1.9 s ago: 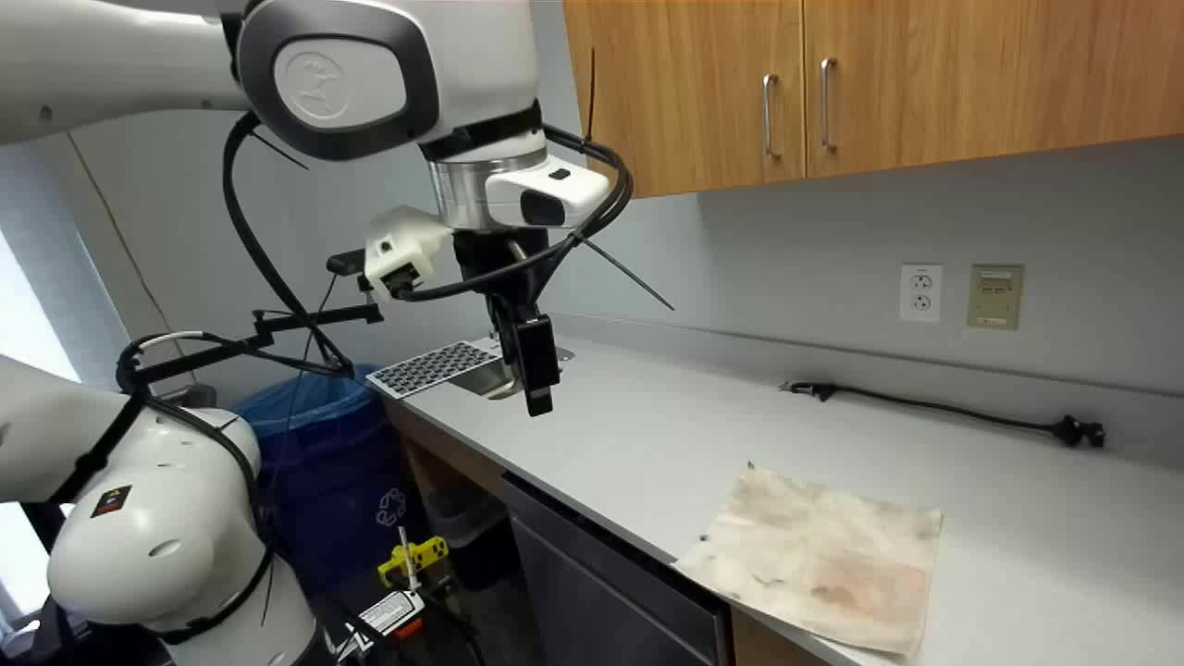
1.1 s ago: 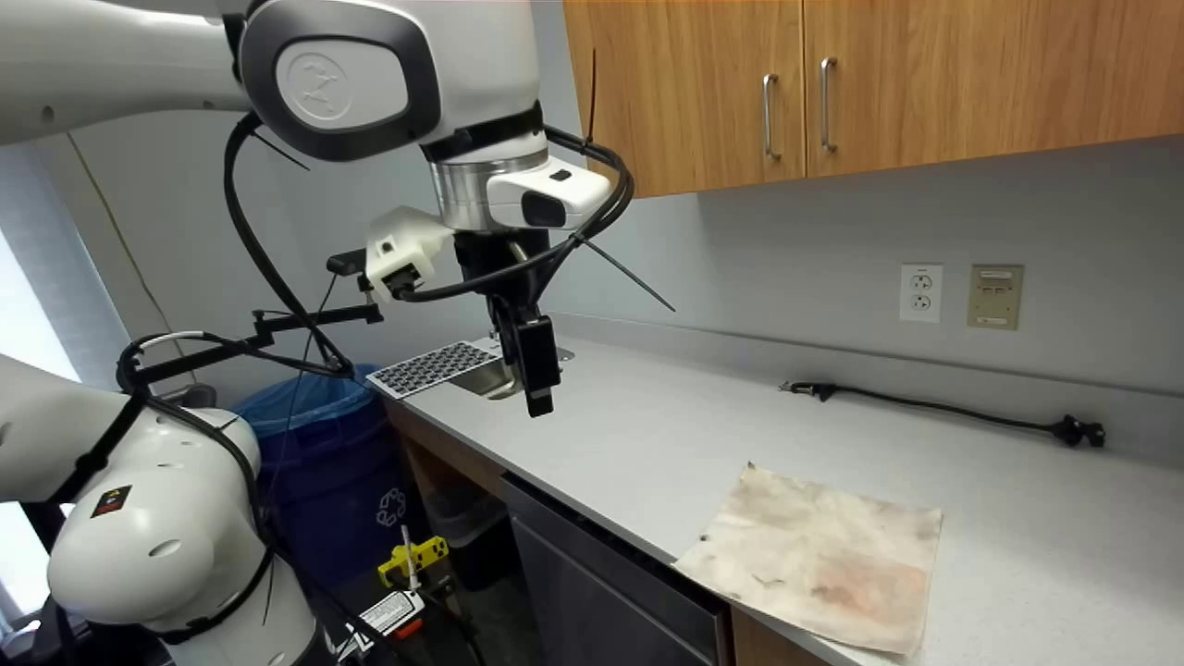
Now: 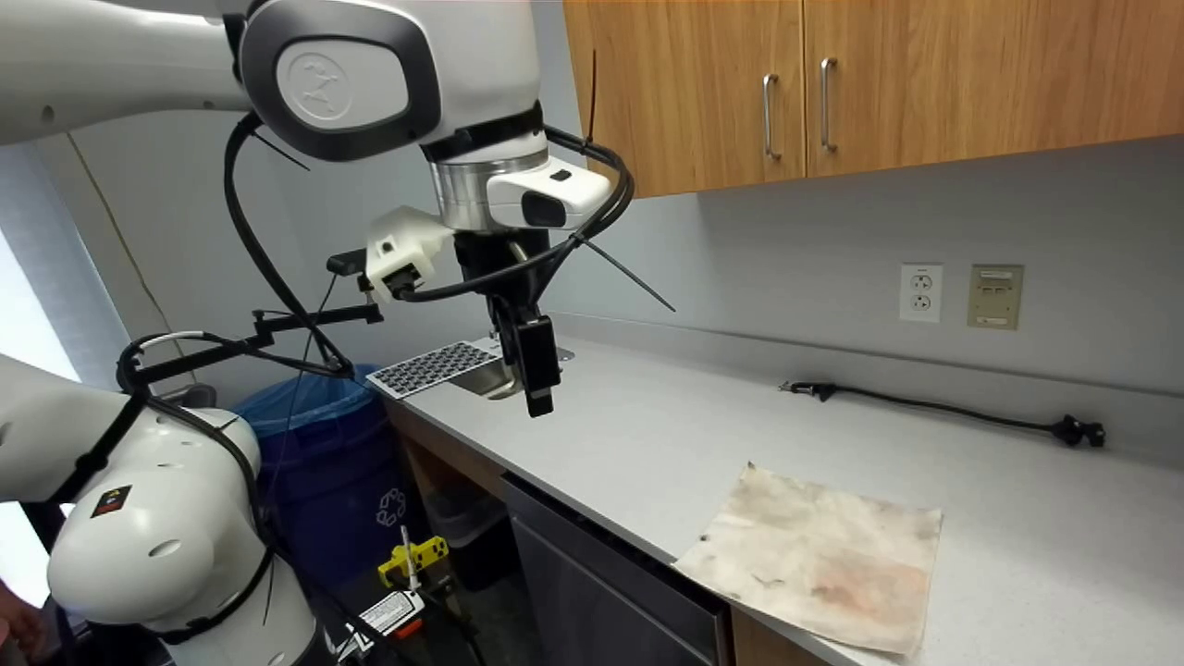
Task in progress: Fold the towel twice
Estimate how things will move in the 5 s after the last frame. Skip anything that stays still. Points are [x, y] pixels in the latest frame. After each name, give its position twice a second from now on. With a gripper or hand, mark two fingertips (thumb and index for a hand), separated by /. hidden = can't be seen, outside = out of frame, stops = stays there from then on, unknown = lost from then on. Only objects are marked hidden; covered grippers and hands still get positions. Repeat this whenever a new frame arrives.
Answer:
human hand: outside outside outside outside outside outside [36, 551]/[56, 566] [30, 592]/[57, 599] [34, 536]/[64, 533] [33, 511]/[59, 514] [22, 557]/[41, 580]
gripper: [541, 412]/[517, 366] [537, 399]/[515, 360] [530, 385]/[511, 356] [543, 393]/[524, 363] [627, 409]/[605, 376] [653, 411]/[629, 377] [711, 427]/[685, 390] [803, 501]/[772, 454] [848, 573]/[817, 514] [845, 592]/[814, 532] [861, 624]/[823, 562]

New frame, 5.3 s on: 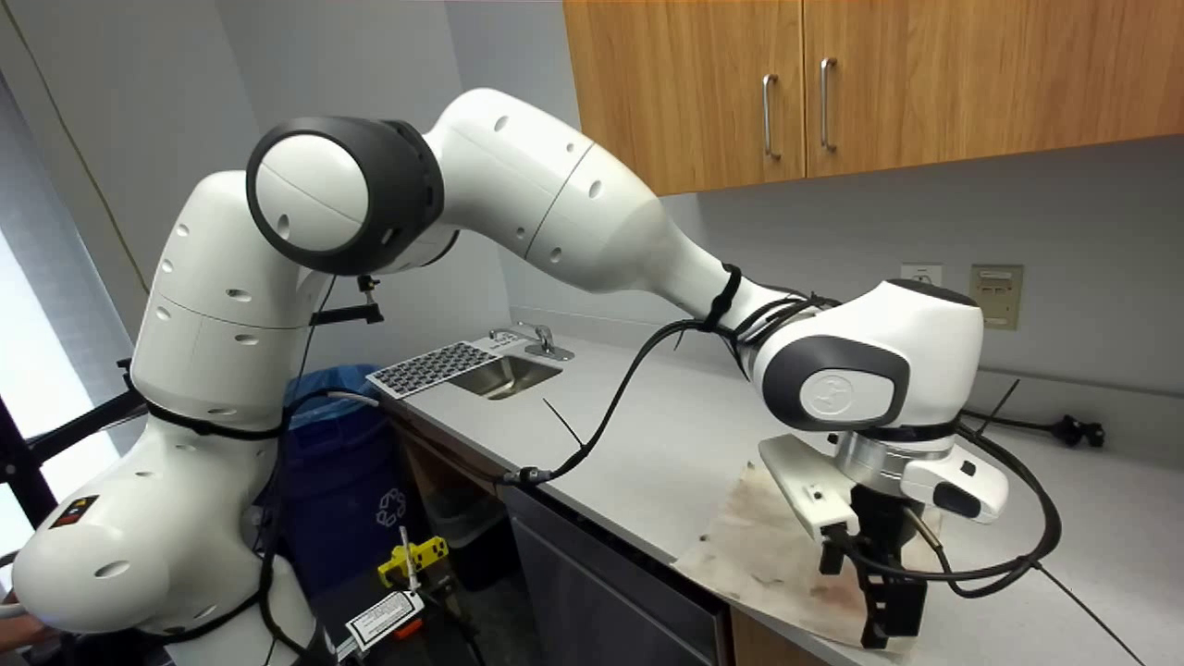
human hand: [15, 598]/[41, 614] outside outside outside outside [16, 517]/[35, 532] [72, 461]/[103, 460] outside outside outside outside
gripper: [873, 646]/[831, 579] outside/[852, 606] outside/[862, 609] outside/[874, 622] outside/[890, 641] [932, 652]/[931, 650] [931, 608]/[930, 607] [858, 549]/[857, 549] [841, 515]/[840, 514] [823, 499]/[822, 499] [790, 497]/[789, 496]

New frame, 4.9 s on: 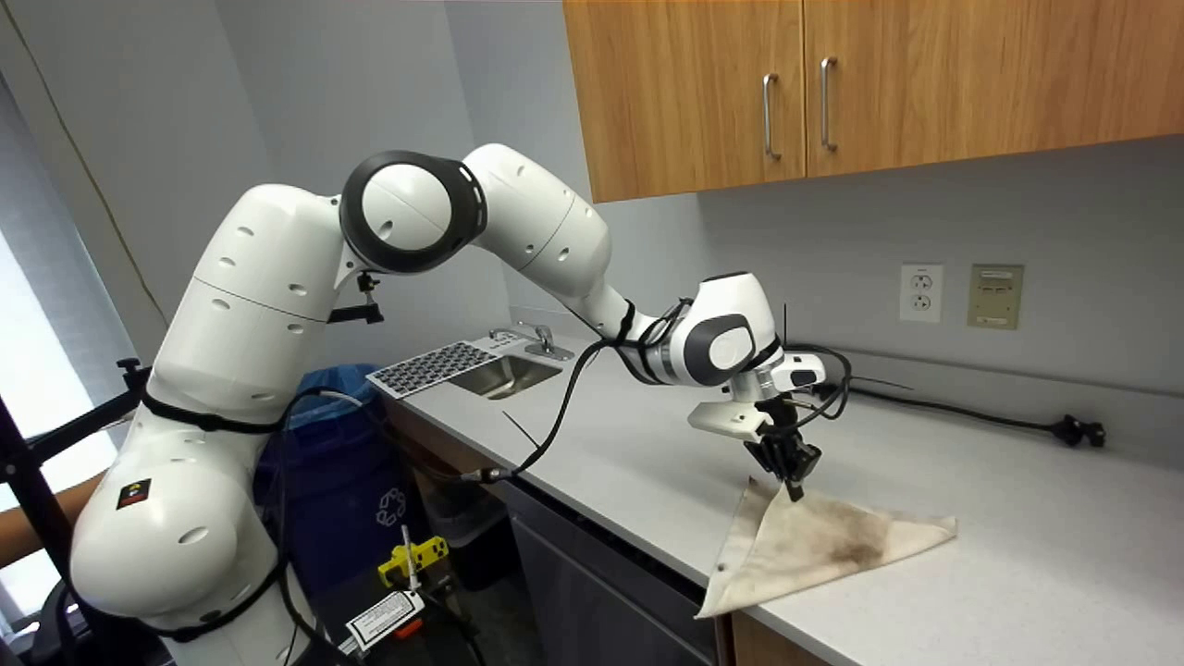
human hand: outside outside outside outside [96, 401]/[133, 409] [48, 410]/[99, 402] outside [31, 444]/[56, 464] [43, 441]/[74, 452] [66, 452]/[100, 446] [76, 459]/[111, 449]
gripper: [797, 498]/[796, 498] [778, 488]/[777, 488] [764, 476]/[763, 476] [774, 477]/[751, 471] [797, 488]/[753, 475] [794, 520]/[749, 500] [767, 574]/[721, 544] [742, 624]/[694, 585] [711, 631]/[664, 593] [709, 607]/[666, 570] [718, 605]/[675, 567]

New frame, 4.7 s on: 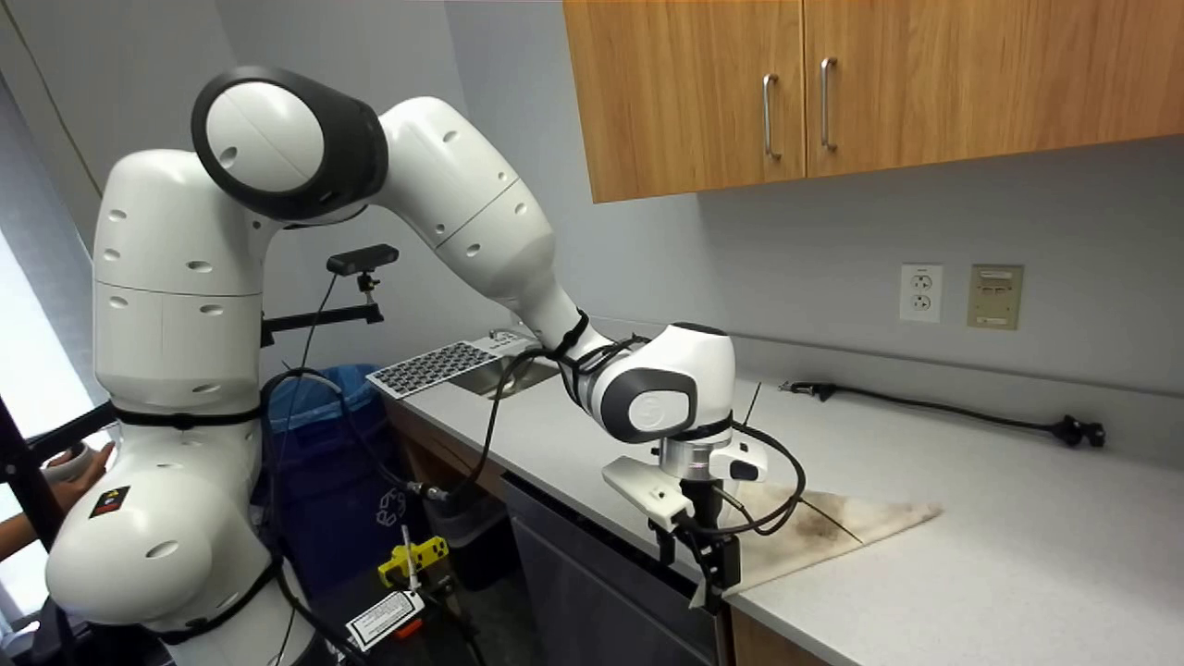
stained beige towel: [790, 531] [790, 531] [790, 531] [790, 531] [792, 532] [795, 539] [799, 547] [801, 549] [804, 540] [809, 538] [814, 538]
human hand: [74, 455]/[109, 444] [77, 461]/[113, 451] [78, 467]/[111, 458] [73, 472]/[103, 466] [46, 475]/[81, 469] [52, 450]/[85, 448] [69, 418]/[101, 421] outside outside outside outside
gripper: [712, 604]/[669, 566] [720, 607]/[678, 569] [725, 618]/[682, 578] [723, 622]/[697, 597] [717, 613]/[715, 612] [734, 664]/[733, 664] outside [759, 558]/[758, 558] [798, 508]/[796, 508] [822, 518]/[820, 517] [828, 505]/[827, 504]

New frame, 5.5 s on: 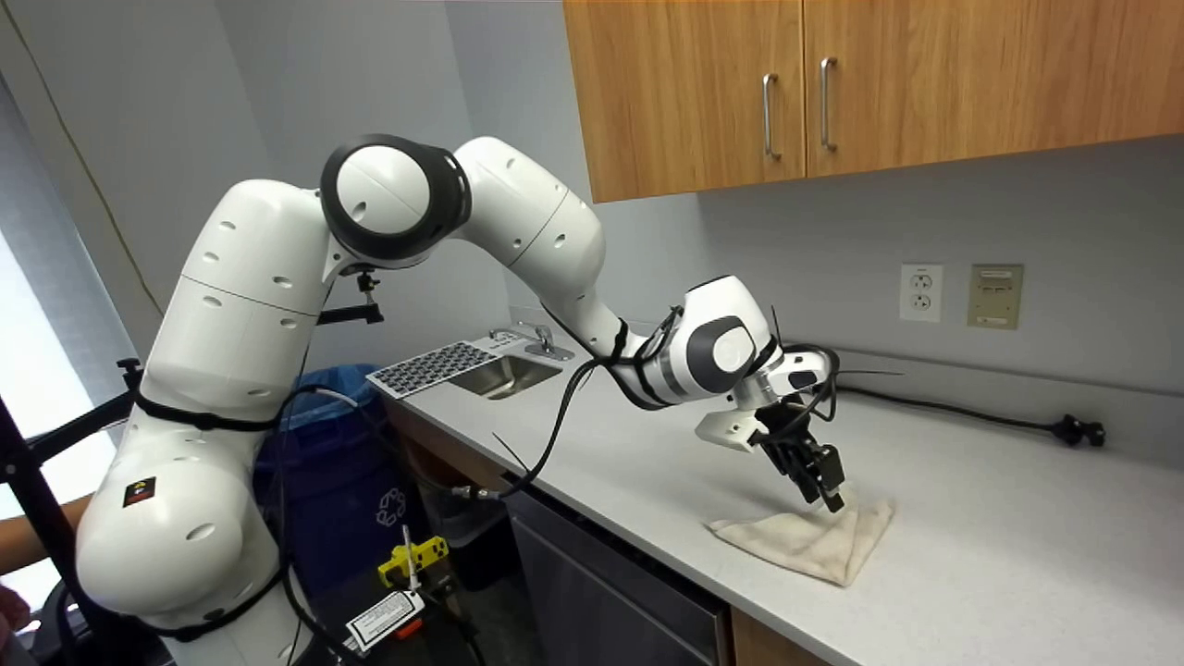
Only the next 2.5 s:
human hand: outside outside [20, 376]/[74, 346] [6, 337]/[39, 307] outside outside
gripper: [836, 507]/[815, 500] [849, 503]/[808, 488] [830, 506]/[789, 489] [783, 459]/[740, 441] [729, 425]/[688, 405] [711, 421]/[672, 399]

